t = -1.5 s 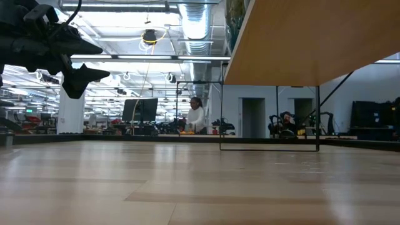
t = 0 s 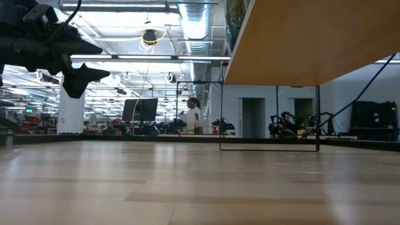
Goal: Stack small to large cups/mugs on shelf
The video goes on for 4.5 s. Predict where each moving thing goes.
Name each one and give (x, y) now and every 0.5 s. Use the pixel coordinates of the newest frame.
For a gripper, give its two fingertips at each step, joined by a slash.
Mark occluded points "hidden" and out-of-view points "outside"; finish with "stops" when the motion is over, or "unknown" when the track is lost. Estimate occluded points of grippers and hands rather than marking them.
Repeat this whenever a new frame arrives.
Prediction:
right gripper: outside outside outside outside (334, 45)/(326, 64) (333, 45)/(325, 64) (347, 32)/(338, 52) outside outside outside

